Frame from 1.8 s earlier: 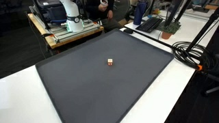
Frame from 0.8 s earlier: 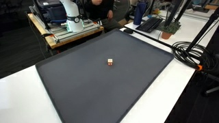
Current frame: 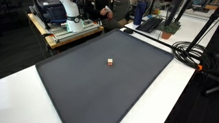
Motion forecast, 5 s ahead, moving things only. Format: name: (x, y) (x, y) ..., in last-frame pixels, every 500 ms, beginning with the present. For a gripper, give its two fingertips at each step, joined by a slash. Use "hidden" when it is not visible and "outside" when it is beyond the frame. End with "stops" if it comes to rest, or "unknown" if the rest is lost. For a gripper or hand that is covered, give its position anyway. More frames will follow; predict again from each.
gripper: (96, 9)/(109, 8) (97, 27)/(111, 27) (97, 30)/(111, 30) (102, 40)/(114, 39) (104, 47)/(116, 47) (102, 50)/(114, 50) (106, 51)/(118, 51) (104, 56)/(116, 57) (103, 57)/(115, 58) (105, 59)/(113, 60) (105, 61)/(113, 62)

